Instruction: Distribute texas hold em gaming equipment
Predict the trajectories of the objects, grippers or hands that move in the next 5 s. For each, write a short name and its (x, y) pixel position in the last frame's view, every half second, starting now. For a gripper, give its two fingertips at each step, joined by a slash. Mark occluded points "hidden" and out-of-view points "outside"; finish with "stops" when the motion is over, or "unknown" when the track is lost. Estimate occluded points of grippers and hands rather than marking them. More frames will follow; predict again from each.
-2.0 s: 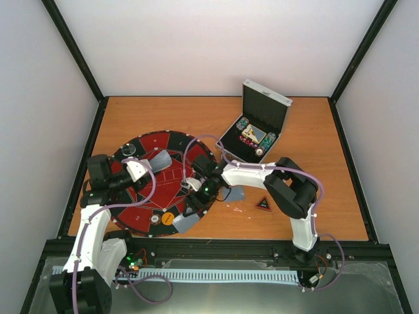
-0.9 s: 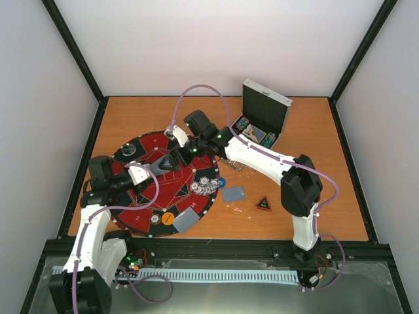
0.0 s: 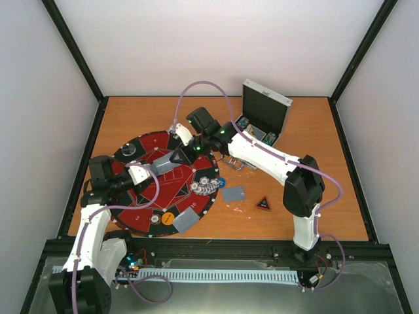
deck of blue-backed cards: (161, 166) (161, 166) (161, 166) (161, 167) (161, 166) (161, 166) (160, 166) (160, 166) (159, 165) (148, 157) (130, 147)
blue-backed playing card: (166, 162) (175, 154) (215, 176) (232, 188) (234, 191) (234, 191) (234, 191) (234, 191) (234, 191) (234, 191) hidden
playing card with black pips: hidden (162, 166) (162, 166) (162, 166) (162, 166) (161, 165) (161, 165) (163, 163) (168, 159) (173, 152) hidden
low-number playing card: hidden hidden hidden hidden hidden hidden hidden hidden (159, 164) (149, 156) (130, 146)
robot's left gripper: (156, 164)/(161, 175) (156, 165)/(161, 175) (156, 165)/(161, 176) (156, 166)/(161, 176) (156, 166)/(161, 176) (156, 165)/(161, 175) (156, 165)/(161, 175) (155, 164)/(161, 174) (155, 164)/(161, 174) (149, 159)/(156, 167) (121, 152)/(132, 154)
robot's right gripper: (171, 160)/(174, 158) (180, 153)/(180, 153) (233, 159)/(233, 158) (236, 186)/(236, 186) (237, 186)/(244, 186) (208, 158)/(225, 148) (160, 164)/(171, 154) (168, 161)/(172, 157) (174, 158)/(174, 157) (181, 139)/(181, 139) (167, 131)/(167, 131)

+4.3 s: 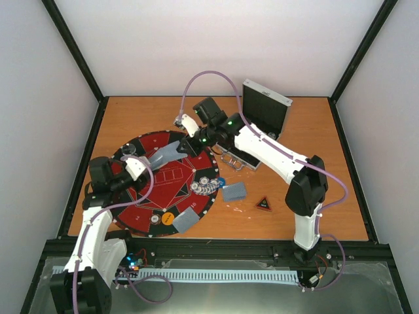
deck of blue-backed cards: (156, 161) (137, 151) (119, 141) (103, 131) (102, 129) (103, 129) (104, 129) (105, 129) (114, 132) (131, 141) (150, 157)
playing card with black pips: (173, 152) hidden hidden hidden (127, 179) (127, 179) (127, 179) (127, 179) (129, 180) stops
low-number playing card: (156, 160) (138, 150) (119, 140) (103, 130) (102, 128) (103, 128) (104, 128) (105, 129) (114, 131) (131, 141) (151, 156)
robot's left gripper: (152, 161)/(159, 169) (133, 154)/(142, 158) (109, 147)/(121, 147) (100, 141)/(112, 141) (99, 140)/(112, 139) (101, 140)/(113, 139) (102, 140)/(114, 140) (102, 140)/(115, 140) (104, 140)/(116, 140) (127, 148)/(138, 153) (143, 162)/(150, 171)
robot's right gripper: (178, 150)/(179, 150) (181, 122)/(181, 122) (157, 153)/(157, 152) (144, 174)/(144, 173) (137, 184)/(138, 183) (133, 187)/(133, 186) (130, 188)/(134, 182) (124, 198)/(131, 186) (134, 200)/(142, 187) (174, 160)/(186, 151) (152, 158)/(161, 143)

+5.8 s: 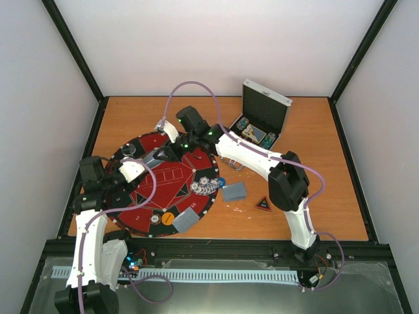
deck of blue-backed cards: (152, 160) (151, 159) (145, 155) (129, 148) (111, 143) (107, 142) stops
low-number playing card: (153, 158) (156, 157) (162, 146) (170, 130) hidden hidden (143, 178) stops
picture playing card: hidden hidden hidden (130, 148) (112, 143) (107, 141) stops
robot's left gripper: (142, 161)/(149, 170) (142, 162)/(149, 170) (140, 160)/(148, 168) (117, 153)/(128, 155) (104, 153)/(115, 152) stops
robot's right gripper: (155, 157)/(158, 152) (159, 154)/(160, 153) (167, 146)/(167, 146) (176, 120)/(176, 120) (154, 149)/(154, 149) (155, 136)/(156, 135) (151, 170)/(151, 170) (145, 179)/(145, 178) (145, 180)/(145, 179) (144, 181)/(144, 181) (140, 186)/(146, 177)

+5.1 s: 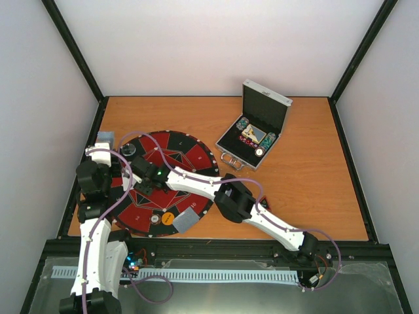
deck of blue-backed cards: (105, 140) (105, 139) (105, 139) (105, 139) (105, 139) (106, 139) (114, 141) (144, 153) (149, 158) stops
picture playing card: (105, 140) (105, 139) (105, 139) (105, 139) (105, 139) (106, 139) (114, 141) (144, 153) (150, 158) (152, 156) (157, 151)
robot's left gripper: (101, 151)/(113, 150) (101, 150)/(113, 149) (102, 150)/(113, 149) (102, 150)/(114, 149) (102, 150)/(114, 149) (102, 150)/(114, 149) (109, 148)/(120, 149) (139, 158)/(147, 165) (143, 160)/(150, 168) stops
robot's right gripper: (139, 189)/(144, 179) (145, 181)/(151, 174) (147, 166)/(154, 163) (149, 171)/(152, 169) (151, 175)/(153, 174) (152, 179)/(153, 178) (157, 180)/(162, 177) (169, 137)/(181, 126) (149, 162)/(158, 151) (154, 156)/(160, 150) (158, 154)/(160, 151)

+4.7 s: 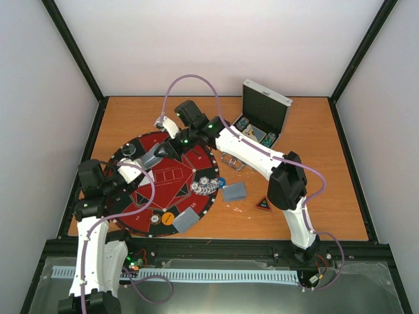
deck of blue-backed cards: (149, 159) (147, 157) (141, 153) (122, 145) (109, 141) (109, 140) (109, 140) (109, 140) (109, 140) (123, 145) (141, 154)
picture playing card: (153, 155) (160, 148) (171, 134) hidden hidden hidden hidden hidden hidden (158, 173) (158, 173)
robot's left gripper: (142, 160)/(149, 169) (142, 160)/(149, 168) (135, 157)/(143, 163) (112, 152)/(123, 153) (106, 150)/(117, 150) (106, 149)/(117, 149) (106, 150)/(117, 150) (106, 150)/(117, 150) (107, 150)/(118, 150) (111, 149)/(122, 150) (140, 160)/(147, 168)
robot's right gripper: (156, 155)/(160, 150) (160, 151)/(160, 150) (176, 130)/(176, 130) (170, 143)/(170, 143) (159, 169)/(159, 168) (161, 175)/(161, 175) (160, 177)/(160, 176) (159, 180)/(159, 174) (156, 192)/(156, 180) (170, 181)/(175, 165) (171, 145)/(180, 130)

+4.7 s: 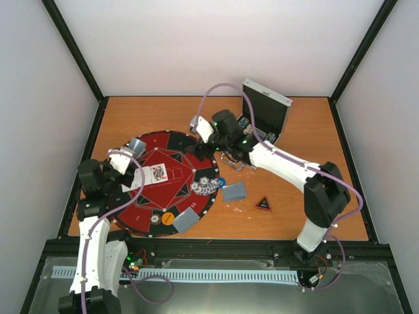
deck of blue-backed cards: (135, 148) (146, 158) (151, 162) stops
robot's left gripper: (129, 154)/(138, 159) (142, 163)/(148, 171) stops
robot's right gripper: (185, 151)/(196, 134) (160, 150)/(167, 138) (210, 154)/(233, 145) (249, 197)/(273, 192) (250, 206)/(273, 202) (251, 208)/(270, 204) (254, 207)/(268, 204) (251, 205)/(268, 202) (251, 205)/(268, 202) (253, 206)/(270, 203) (255, 206)/(269, 204)

